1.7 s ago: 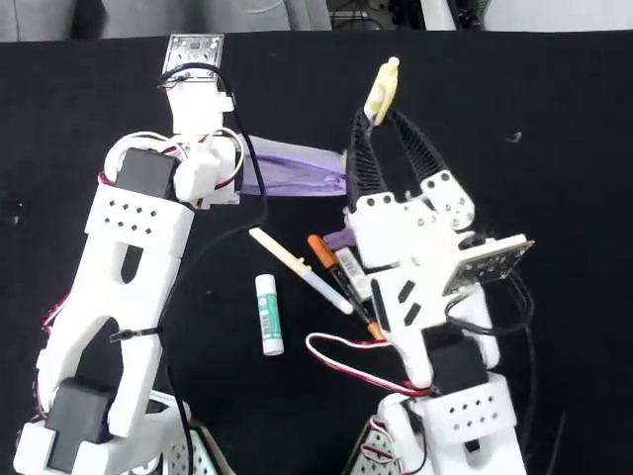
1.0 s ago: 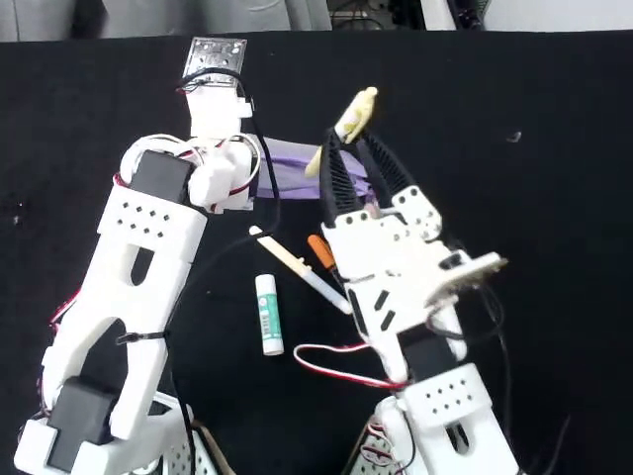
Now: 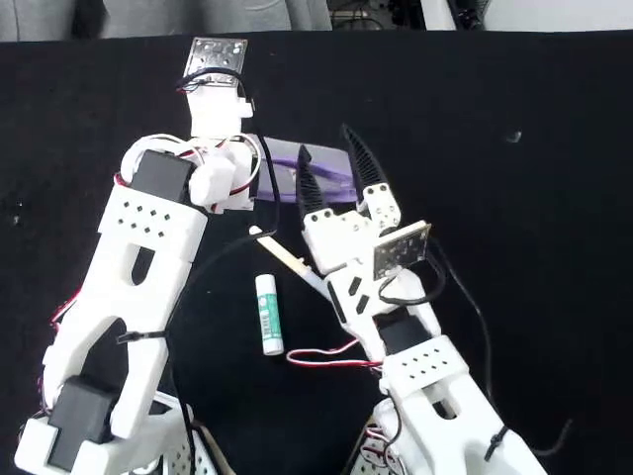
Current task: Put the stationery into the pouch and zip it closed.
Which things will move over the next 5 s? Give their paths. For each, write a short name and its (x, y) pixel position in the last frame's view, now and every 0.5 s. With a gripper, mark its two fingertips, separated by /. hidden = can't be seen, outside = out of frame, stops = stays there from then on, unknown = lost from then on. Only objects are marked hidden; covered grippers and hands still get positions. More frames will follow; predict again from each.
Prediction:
purple mesh zipper pouch: (305, 171) (258, 160) (209, 150) (184, 144) (184, 145) (185, 146) (194, 148) (210, 150) (225, 152) (236, 154) (238, 154)
yellow pen: hidden hidden (202, 152) (171, 145) (171, 146) (172, 148) (179, 149) (191, 151) (202, 152) (213, 153) (217, 153)
orange and black pen: hidden hidden (347, 289) (347, 289) (347, 289) (347, 289) (353, 266) (363, 229) (373, 191) (354, 169) (309, 167)
left gripper: (247, 168)/(253, 169) (199, 161)/(205, 161) (150, 156)/(156, 155) (127, 153)/(133, 151) (128, 154)/(133, 152) (128, 156)/(134, 154) (137, 157)/(143, 155) (152, 158)/(158, 157) (166, 160)/(172, 159) (177, 161)/(183, 160) (181, 161)/(187, 160)
right gripper: (303, 144)/(343, 124) (322, 160)/(366, 137) (332, 185)/(373, 164) (318, 220)/(354, 200) (315, 248)/(346, 231) (315, 253)/(338, 241) (325, 228)/(346, 219) (340, 181)/(365, 174) (355, 135)/(384, 129) (347, 124)/(376, 113) (314, 150)/(338, 135)

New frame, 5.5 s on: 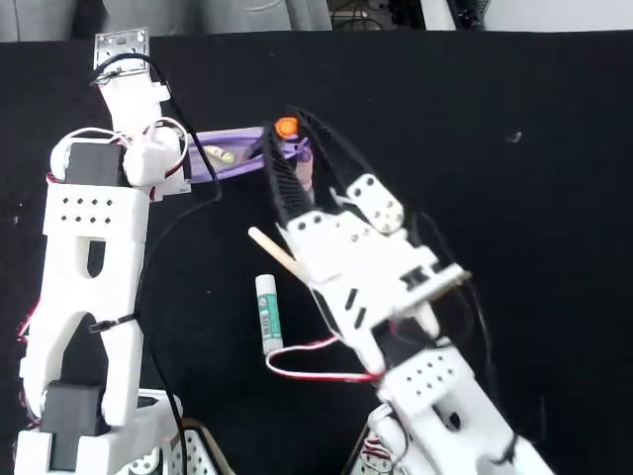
purple mesh zipper pouch: (238, 154) (238, 154) (236, 154) (216, 153) (171, 149) (136, 147) (136, 147) (136, 147) (138, 145) (141, 143) (202, 153)
yellow pen: (217, 153) (217, 153) (212, 156) (197, 156) (154, 154) (116, 153) (115, 153) (115, 153) (115, 152) (116, 151) (176, 158)
orange and black pen: (267, 142) (247, 144) (234, 153) (212, 155) (167, 152) (129, 150) (128, 151) (128, 151) (129, 150) (131, 148) (191, 158)
beige and white pen: (300, 272) (300, 272) (300, 272) (300, 272) (300, 272) (300, 272) (300, 272) hidden hidden (322, 245) (336, 176)
left gripper: (181, 161)/(187, 160) (181, 161)/(187, 160) (178, 161)/(184, 160) (156, 161)/(162, 159) (112, 162)/(118, 159) (80, 164)/(86, 161) (79, 164)/(85, 161) (79, 164)/(85, 161) (83, 163)/(89, 160) (86, 161)/(92, 158) (144, 163)/(150, 161)
right gripper: (269, 125)/(290, 108) (237, 132)/(256, 118) (240, 140)/(278, 114) (284, 154)/(334, 123) (291, 192)/(340, 163) (259, 232)/(299, 206) (255, 246)/(287, 224) (259, 246)/(274, 236) (276, 229)/(292, 218) (293, 211)/(310, 201) (303, 139)/(328, 128)

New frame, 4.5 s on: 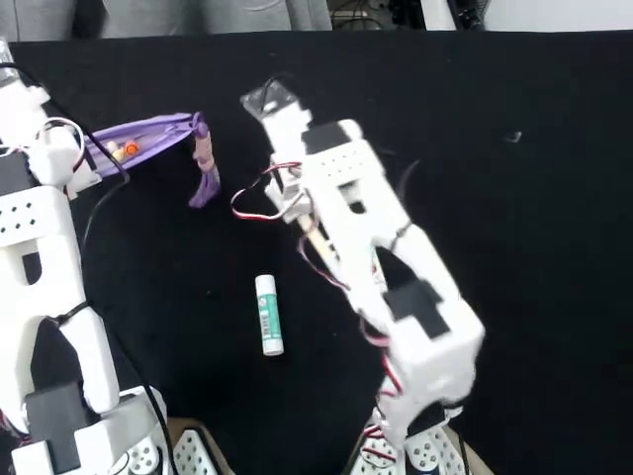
purple mesh zipper pouch: (141, 143) (202, 153) (234, 160) (238, 162) (238, 162) (237, 159) (235, 157) (207, 152) (145, 148) (132, 147) (126, 148)
yellow pen: (116, 151) (176, 158) hidden hidden hidden hidden hidden hidden hidden hidden hidden
orange and black pen: (131, 148) (191, 158) hidden hidden hidden hidden hidden hidden (103, 163) (103, 163) (97, 165)
beige and white pen: (322, 245) (336, 176) (321, 154) (292, 155) (265, 149) (235, 150) hidden hidden hidden hidden hidden
left gripper: (86, 161)/(92, 158) (144, 163)/(150, 161) (175, 164)/(181, 163) (179, 164)/(185, 164) (178, 164)/(184, 164) (172, 163)/(178, 163) (171, 163)/(177, 162) (144, 160)/(150, 158) (83, 160)/(89, 157) (69, 160)/(75, 157) (64, 162)/(70, 159)
right gripper: (293, 211)/(310, 201) (303, 139)/(328, 128) (292, 122)/(317, 107) (269, 132)/(291, 115) (247, 136)/(267, 119) (224, 149)/(235, 132) (219, 139)/(259, 94) (245, 163)/(295, 107) (274, 197)/(322, 155) (268, 242)/(312, 206) (257, 279)/(295, 248)

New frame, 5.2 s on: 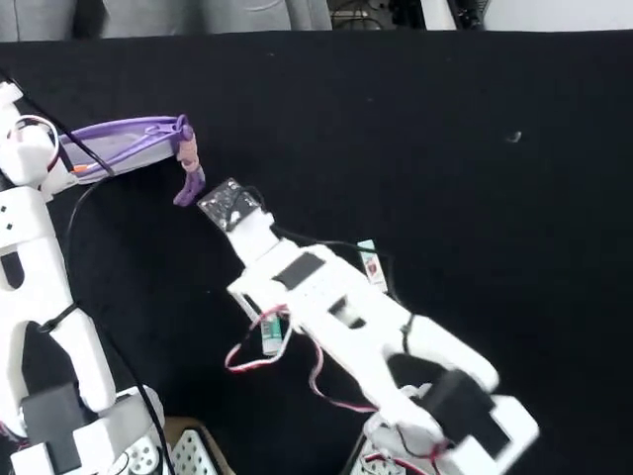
purple mesh zipper pouch: (123, 148) (123, 148) (122, 148) (147, 140) (217, 150) (169, 147) (135, 139) (153, 139) (171, 140) (190, 141) (243, 142)
orange and black pen: (94, 165) (94, 165) (93, 165) hidden (185, 160) hidden hidden hidden hidden hidden hidden
beige and white pen: hidden hidden hidden hidden hidden (163, 166) (143, 157) hidden hidden hidden hidden
green and white glue stick: (269, 315) (269, 315) (271, 314) (287, 287) (314, 310) (314, 310) (314, 310) (311, 293) (308, 277) (306, 260) (338, 184)
left gripper: (61, 162)/(67, 159) (61, 162)/(67, 159) (60, 162)/(66, 159) (90, 153)/(96, 150) (150, 148)/(156, 147) (103, 141)/(109, 139) (69, 133)/(75, 130) (89, 131)/(95, 128) (108, 129)/(114, 127) (128, 128)/(133, 126) (183, 133)/(189, 132)
right gripper: (253, 293)/(289, 264) (254, 300)/(285, 277) (259, 300)/(280, 289) (288, 259)/(304, 249) (320, 182)/(333, 176) (320, 286)/(341, 266) (316, 323)/(338, 293) (315, 307)/(335, 281) (313, 292)/(331, 269) (311, 277)/(327, 256) (326, 195)/(356, 180)

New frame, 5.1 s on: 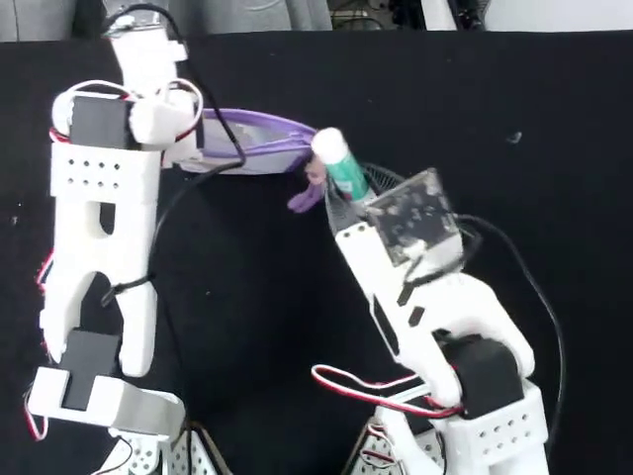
purple mesh zipper pouch: (253, 142) (267, 159) (270, 159) (270, 157) (267, 155) (261, 155) (252, 156) (247, 157) (239, 154) (227, 149) (231, 150)
green and white glue stick: (344, 169) (323, 139) (270, 146) (257, 136) (261, 124) hidden hidden hidden hidden hidden hidden
left gripper: (194, 134)/(200, 134) (207, 142)/(213, 142) (207, 142)/(213, 142) (206, 141)/(212, 142) (205, 140)/(211, 141) (200, 139)/(206, 140) (190, 141)/(196, 141) (185, 144)/(191, 144) (177, 141)/(182, 140) (163, 136)/(169, 135) (167, 136)/(173, 136)
right gripper: (329, 178)/(362, 164) (302, 141)/(339, 128) (251, 149)/(284, 133) (242, 142)/(271, 127) (247, 125)/(286, 106) (268, 122)/(325, 92) (323, 148)/(380, 122) (360, 206)/(408, 187) (361, 248)/(397, 234) (358, 262)/(387, 250) (347, 226)/(375, 215)

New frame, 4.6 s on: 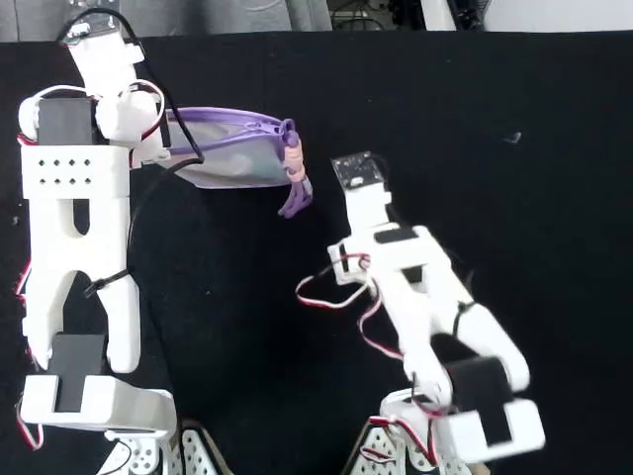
purple mesh zipper pouch: (225, 148) (233, 150) (241, 151) (254, 153) (277, 154) (278, 157) (279, 163) stops
eraser in mint sleeve: hidden hidden hidden (337, 144) (313, 136) (290, 142) (284, 154) (293, 163) (291, 183) (285, 177) (281, 171)
left gripper: (160, 136)/(166, 135) (169, 137)/(175, 136) (178, 138)/(184, 137) (192, 140)/(198, 140) (213, 145)/(219, 146) (214, 146)/(220, 147) (217, 149)/(223, 150) stops
right gripper: (357, 264)/(385, 253) (344, 216)/(372, 206) (331, 168)/(360, 158) (317, 131)/(347, 119) (295, 133)/(323, 115) (274, 137)/(299, 122) (265, 143)/(288, 131) (268, 147)/(290, 134) (265, 168)/(287, 152) (259, 163)/(280, 149) (258, 166)/(280, 151)

